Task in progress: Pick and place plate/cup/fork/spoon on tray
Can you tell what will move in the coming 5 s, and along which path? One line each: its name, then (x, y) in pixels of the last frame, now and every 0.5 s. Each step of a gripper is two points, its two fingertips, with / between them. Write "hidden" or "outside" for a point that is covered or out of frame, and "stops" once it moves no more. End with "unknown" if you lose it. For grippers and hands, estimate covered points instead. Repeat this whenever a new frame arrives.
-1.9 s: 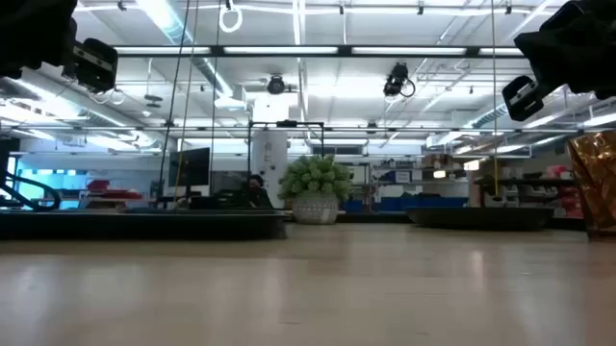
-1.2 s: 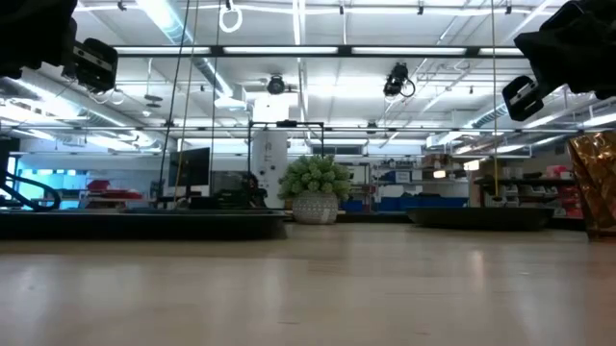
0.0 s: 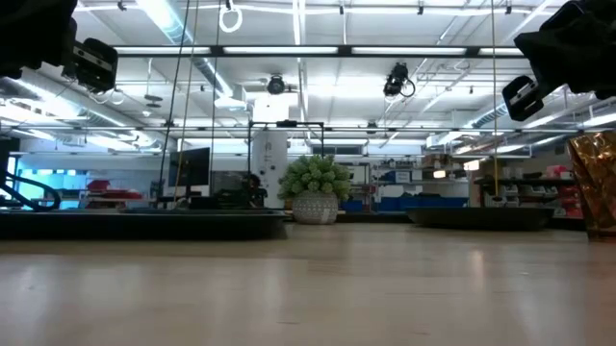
robot's left gripper: (73, 1)/outside (73, 1)/outside outside outside (138, 19)/(136, 16) outside (229, 21)/(230, 18) outside (179, 77)/(197, 42) (70, 136)/(12, 124) (43, 208)/outside
robot's right gripper: (516, 43)/(515, 45) (516, 43)/(515, 45) (516, 43)/(515, 45) (516, 43)/(515, 45) (516, 43)/(515, 45) (516, 43)/(515, 45) (497, 55)/(496, 56) (497, 49)/(496, 50) (495, 65)/(494, 66) (443, 27)/(442, 29) outside/(448, 1)

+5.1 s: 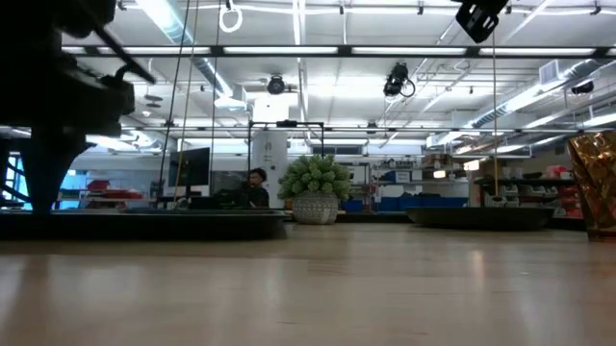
black rectangular tray: (130, 225) (144, 199) (176, 179) (212, 229) (219, 239) (219, 239) (264, 235) (278, 234) stops
robot's left gripper: (39, 216)/outside (14, 226)/(5, 227) (245, 85)/(254, 75) (443, 152)/(443, 151) (311, 149)/(311, 148) (244, 184)/(244, 184) (374, 237)/(374, 237) (385, 176)/(385, 176) (276, 38)/(275, 37) (170, 2)/outside outside
robot's right gripper: outside outside outside (502, 24)/(501, 26) (491, 54)/(490, 55) (468, 73)/(467, 73) (464, 52)/(464, 53) (442, 100)/(442, 100) (423, 135)/(423, 135) (403, 165)/(404, 165) (396, 189)/(416, 184)

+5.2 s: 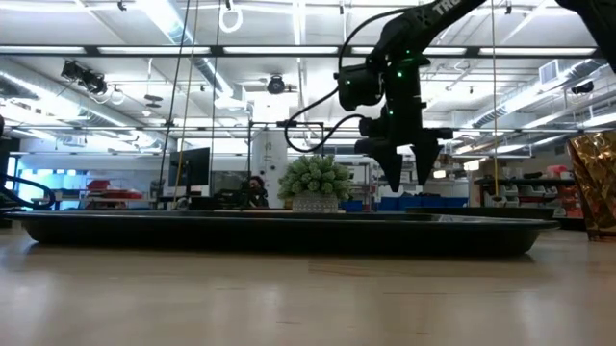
black round plate: (479, 218) (481, 218) (483, 218) (487, 214) (489, 212) (460, 190) (349, 162) (262, 177) (268, 195) (270, 206) (278, 210)
robot's left gripper: outside (208, 38)/(208, 20) (219, 43)/(219, 25) (199, 30)/(199, 13) (199, 31)/(199, 14) (197, 25)/(197, 8) (198, 18)/(196, 0) (125, 78)/(123, 66) (94, 133)/(94, 125) (86, 153)/(83, 145) (82, 154)/(76, 145)
robot's right gripper: (395, 192)/(421, 185) (404, 195)/(431, 188) (405, 217)/(427, 213) (416, 216)/(425, 212) (432, 230)/(439, 227) (437, 197)/(437, 196) (319, 100)/(319, 101) (333, 177)/(330, 177) (356, 186)/(351, 186) (385, 154)/(363, 157) (524, 216)/(486, 219)

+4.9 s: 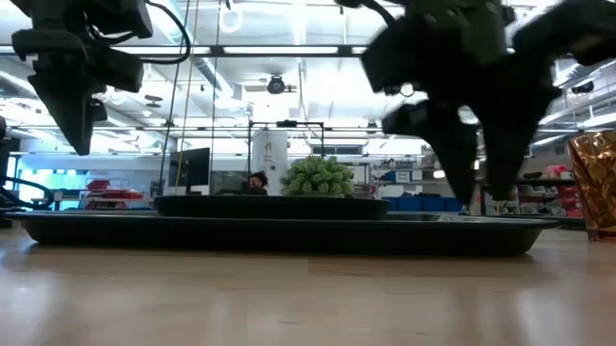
black rectangular tray: (281, 234) (321, 235) stops
black round plate: (271, 210) (304, 210) (304, 210) (304, 210) (306, 210) (324, 211) (343, 211) stops
green plant in white pot: (317, 189) (317, 189) (317, 189) (317, 189) (317, 189) (317, 189) (317, 189) (316, 189) (315, 189) (321, 188) (359, 179)
robot's left gripper: (84, 154)/(78, 146) (81, 149)/(74, 137) (92, 143)/(85, 130) (173, 105)/(170, 89) (188, 97)/(186, 82) (176, 70)/(171, 51) (180, 66)/(178, 50) (203, 59)/(208, 48) (230, 68)/(234, 60) (227, 59)/(229, 56) (223, 60)/(223, 59)
robot's right gripper: (503, 202)/(469, 206) (592, 233)/(546, 232) (434, 176)/(418, 178) (321, 216)/(323, 216) (348, 225)/(348, 224) (363, 227)/(365, 224) (322, 170)/(329, 169) (312, 132)/(325, 134) (321, 171)/(326, 172) (317, 175)/(318, 175) (310, 153)/(310, 153)

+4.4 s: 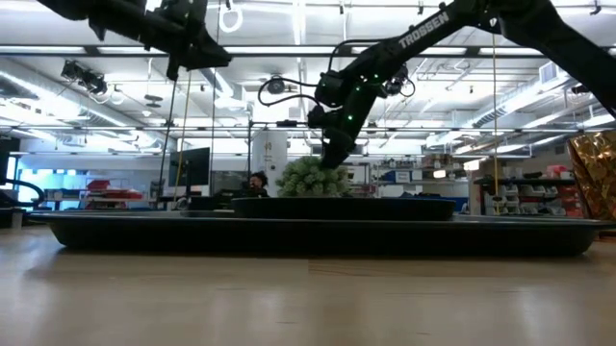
green plant in white pot: (314, 189) (351, 181) (389, 172) (419, 166) (418, 171) (417, 177) stops
shiny gold cup: (601, 185) (601, 185) (601, 185) (601, 185) (601, 185) (601, 185) (601, 185) (601, 185) (601, 185) (580, 161) (389, 57)
robot's left gripper: (229, 64)/(232, 59) (223, 58)/(224, 57) (214, 41)/(214, 41) (202, 27)/(202, 27) (204, 23)/(205, 23) (205, 21)/(206, 17) (201, 4)/outside outside outside outside (236, 12)/outside
robot's right gripper: (318, 176)/(320, 176) (310, 163)/(310, 163) (366, 124)/(366, 125) (429, 151)/(429, 152) (420, 157)/(420, 157) (420, 173)/(420, 174) (428, 126)/(431, 129) (525, 113)/(548, 117) (590, 156)/(611, 153) (568, 142)/(569, 142) (385, 27)/(386, 28)

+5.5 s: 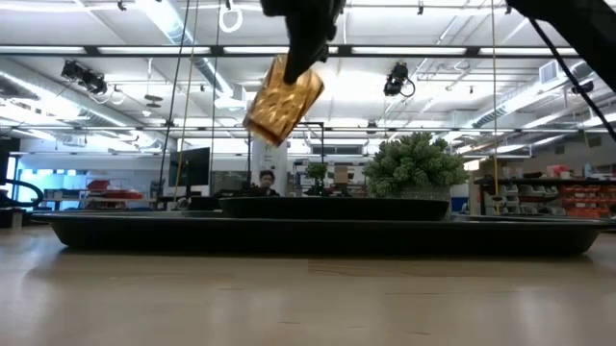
shiny gold cup: (283, 100) (239, 136) (242, 167) (222, 180) stops
robot's right gripper: (287, 79)/(288, 79) (246, 122)/(246, 122) (248, 155)/(248, 155) (231, 148)/(232, 148) (227, 136)/(228, 136) (230, 129)/(231, 130) (232, 95)/(234, 98) (241, 73)/(244, 77) (244, 67)/(248, 71) (245, 67)/(248, 71) (258, 43)/(261, 48)

